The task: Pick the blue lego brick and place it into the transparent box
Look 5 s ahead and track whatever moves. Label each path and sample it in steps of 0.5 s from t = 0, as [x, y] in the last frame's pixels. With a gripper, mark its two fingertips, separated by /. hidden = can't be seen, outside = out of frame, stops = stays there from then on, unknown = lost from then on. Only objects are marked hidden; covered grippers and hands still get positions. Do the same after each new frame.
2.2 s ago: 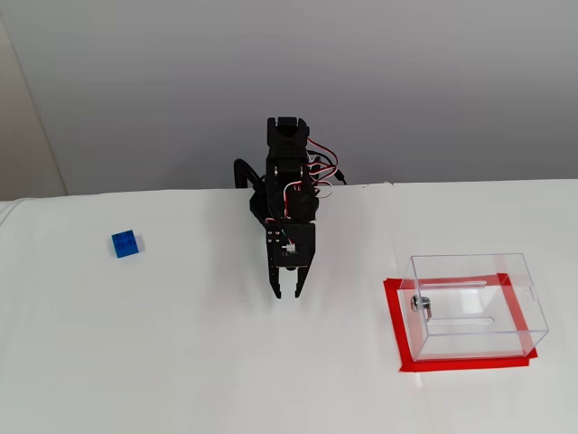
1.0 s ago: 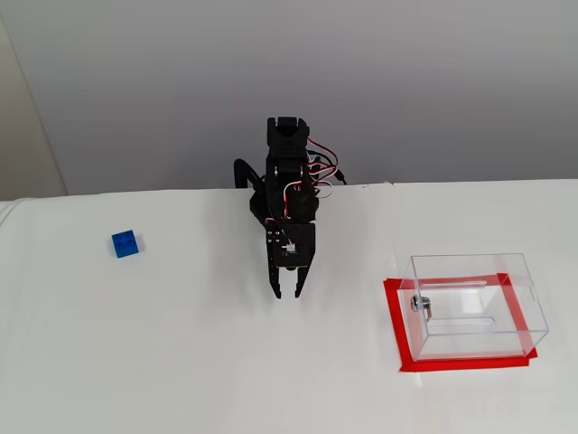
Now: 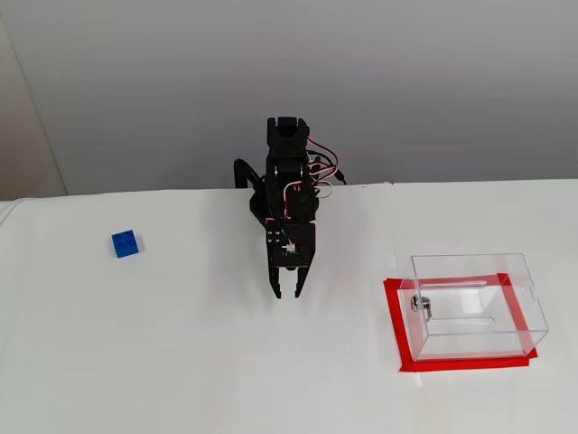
gripper: [293, 296]/[285, 296] [293, 296]/[285, 296] [293, 296]/[285, 296] [293, 296]/[285, 296] [293, 296]/[285, 296] [292, 296]/[283, 296] [297, 296]/[288, 296] [303, 287]/[293, 287] [316, 284]/[305, 285] [333, 297]/[321, 299] [334, 301]/[323, 302]

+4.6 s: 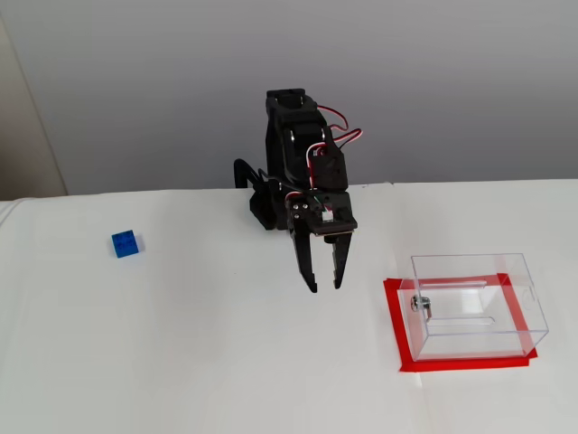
gripper: [333, 299]/[322, 300] [334, 301]/[322, 303] [285, 305]/[273, 304] [207, 322]/[196, 318] [130, 322]/[120, 315] [81, 297]/[76, 290] [87, 284]/[82, 276] [90, 279]/[84, 272] [99, 270]/[94, 264] [113, 253]/[110, 246] [109, 249]/[96, 229]

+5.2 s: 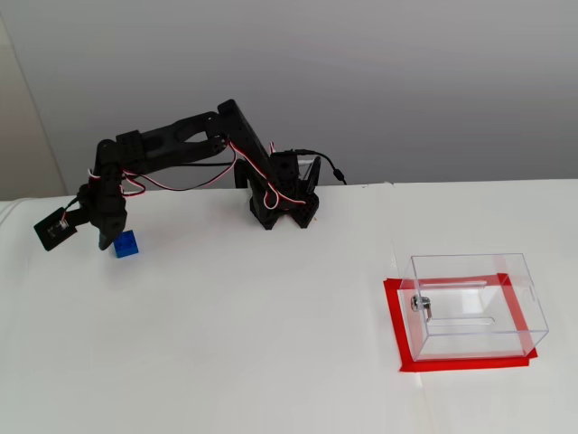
blue lego brick: [125, 244] [125, 244] [125, 244] [127, 246] [128, 249] [130, 250] [129, 250] [124, 253] [119, 256] [114, 259] [120, 260]
gripper: [109, 248]/[95, 224] [117, 261]/[103, 237] [124, 264]/[110, 241] [128, 262]/[114, 239] [129, 262]/[118, 243] [130, 262]/[124, 252] [128, 261]/[122, 251] [109, 255]/[104, 244] [112, 270]/[105, 259] [117, 280]/[106, 269] [127, 283]/[114, 272]

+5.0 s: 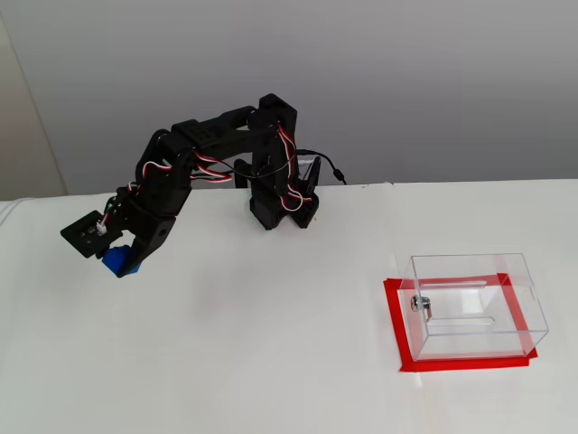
blue lego brick: [120, 260] [150, 261] [220, 262] [337, 263] [403, 246] [439, 240] [458, 253] [471, 262] [474, 264] [452, 302] [461, 298]
gripper: [127, 283]/[114, 272] [156, 286]/[140, 277] [231, 289]/[211, 284] [357, 282]/[338, 286] [425, 254]/[411, 263] [456, 241]/[447, 252] [474, 254]/[467, 265] [487, 261]/[481, 273] [490, 263]/[483, 275] [490, 263]/[477, 285] [490, 262]/[478, 284]

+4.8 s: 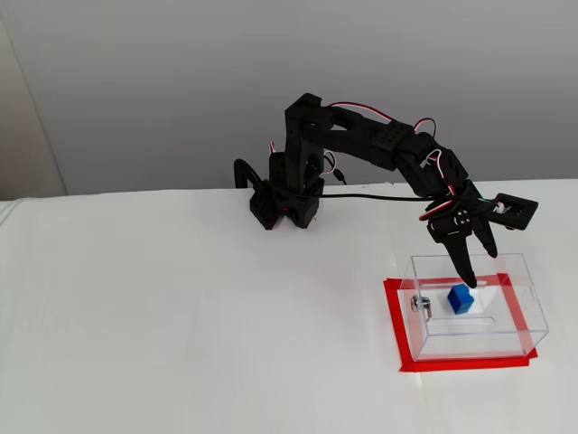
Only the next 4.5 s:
gripper: [490, 263]/[477, 285] [479, 260]/[466, 278] [429, 244]/[428, 245] [379, 222]/[379, 222] [322, 240]/[322, 240] [302, 254]/[302, 254] [292, 276]/[292, 276] [288, 299]/[288, 299] [288, 296]/[288, 296] [289, 294]/[288, 294]

